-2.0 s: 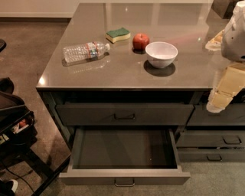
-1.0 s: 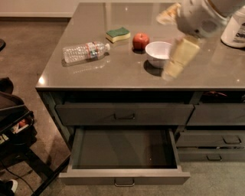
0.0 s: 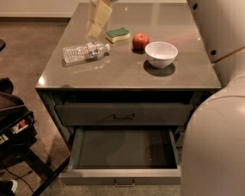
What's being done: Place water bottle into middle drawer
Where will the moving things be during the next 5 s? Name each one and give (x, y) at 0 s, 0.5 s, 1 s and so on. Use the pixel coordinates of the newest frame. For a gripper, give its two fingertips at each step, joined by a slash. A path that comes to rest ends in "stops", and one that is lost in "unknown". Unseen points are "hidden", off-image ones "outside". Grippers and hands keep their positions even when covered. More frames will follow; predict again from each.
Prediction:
robot gripper: (91, 38)/(77, 0) (95, 38)/(80, 0) (104, 41)/(87, 0) (108, 45)/(90, 0) (104, 52)/(82, 7) (104, 52)/(83, 7) (100, 50)/(78, 7) (93, 48)/(74, 7) (89, 51)/(70, 11) (86, 55)/(67, 16) (86, 61)/(67, 25)

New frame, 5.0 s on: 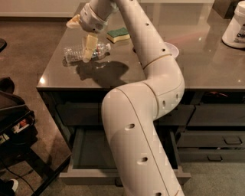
clear plastic water bottle: (85, 52) (85, 52) (85, 52) (85, 52) (85, 52) (85, 52) (85, 52) (86, 53) (86, 53) (87, 53) (90, 52)
robot gripper: (86, 61)/(67, 25) (87, 63)/(69, 29) (86, 64)/(69, 30) (87, 65)/(71, 31) (87, 67)/(71, 34) (87, 69)/(71, 38) (84, 70)/(69, 41) (80, 68)/(69, 49) (78, 66)/(70, 51) (77, 64)/(71, 50) (78, 62)/(74, 47)

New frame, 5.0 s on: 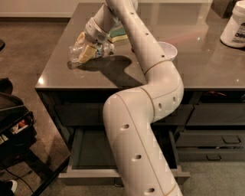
clear plastic water bottle: (90, 52) (91, 53) (94, 48) (97, 41) (101, 34) (96, 42) (92, 49) (107, 79) (112, 96) (115, 110) (110, 118)
robot gripper: (78, 62)/(74, 47) (80, 61)/(75, 45) (82, 55)/(79, 38) (83, 48)/(84, 28) (85, 40)/(89, 18) (79, 47)/(85, 23) (73, 54)/(81, 29) (89, 81)/(98, 60) (96, 98)/(105, 79) (100, 111)/(108, 94) (95, 119)/(103, 103)

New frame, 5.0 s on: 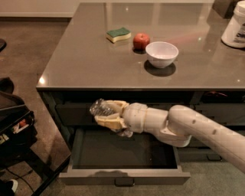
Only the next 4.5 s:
clear plastic water bottle: (110, 118) (106, 127) (106, 136) (106, 141) (105, 141) (108, 144) (110, 147) (110, 148) stops
robot gripper: (95, 119)/(103, 103) (92, 128)/(99, 113) (92, 136)/(99, 122) (92, 142)/(99, 128) (91, 141)/(98, 128) (96, 144)/(102, 131) (98, 146)/(103, 135) (98, 147)/(104, 136) stops

